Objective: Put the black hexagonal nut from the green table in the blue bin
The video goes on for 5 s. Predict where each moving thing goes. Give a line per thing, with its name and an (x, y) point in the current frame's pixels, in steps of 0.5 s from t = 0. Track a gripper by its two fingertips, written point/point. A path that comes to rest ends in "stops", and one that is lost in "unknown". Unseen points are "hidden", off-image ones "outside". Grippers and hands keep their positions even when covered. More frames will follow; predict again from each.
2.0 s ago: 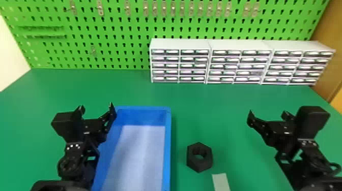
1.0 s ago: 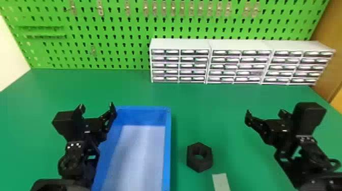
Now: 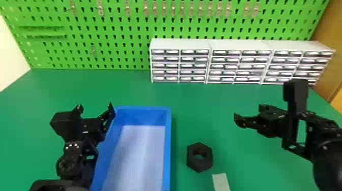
robot's right gripper: (234, 115)/(256, 107) (231, 121)/(250, 110) (226, 127)/(243, 115) (217, 133)/(233, 120) (213, 137)/(229, 123) (214, 142)/(229, 128) (214, 143)/(230, 129) (213, 143)/(228, 129) (207, 145)/(222, 131) (204, 145)/(219, 132) (202, 147)/(217, 135)

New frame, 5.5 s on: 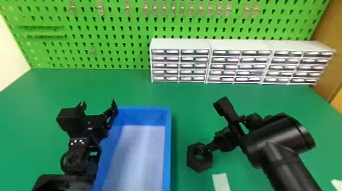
black hexagonal nut: (199, 157) (199, 157) (201, 158) (204, 157) (208, 155) (212, 152) (218, 145) (218, 129) (215, 111) (209, 98) (189, 103)
robot's left gripper: (85, 101)/(112, 100) (84, 100)/(111, 98) (83, 98)/(110, 96) (82, 97)/(109, 95) (80, 97)/(108, 94) (80, 97)/(108, 95) (81, 98)/(108, 96) (83, 99)/(110, 97) (85, 99)/(112, 97) (85, 99)/(112, 97) (82, 99)/(109, 96)
robot's right gripper: (200, 149)/(215, 136) (200, 150)/(215, 137) (203, 153)/(217, 139) (205, 151)/(214, 142) (209, 154)/(213, 151) (213, 151)/(217, 149) (219, 144)/(223, 142) (223, 128)/(227, 126) (224, 104)/(229, 102) (211, 95)/(215, 93) (191, 99)/(195, 97)

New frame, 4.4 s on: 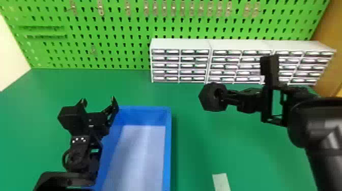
black hexagonal nut: (213, 97) (193, 102) (172, 107) (152, 119) (137, 132) (131, 146) (130, 148) stops
robot's right gripper: (215, 95)/(219, 93) (194, 99)/(199, 97) (174, 104)/(178, 101) (153, 116)/(157, 112) (138, 127)/(142, 123) (132, 137)/(145, 124) (150, 129)/(167, 115) (184, 102)/(202, 94) (213, 89)/(236, 86) (235, 89)/(261, 88) (240, 104)/(269, 103)

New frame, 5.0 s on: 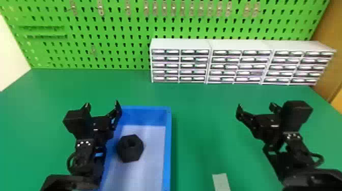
robot's left gripper: (90, 103)/(116, 101) (93, 106)/(119, 103) (94, 106)/(120, 104) (96, 106)/(122, 104) (97, 106)/(123, 105) (97, 106)/(123, 104) (97, 106)/(123, 104) (97, 105)/(123, 103) (96, 103)/(122, 101) stops

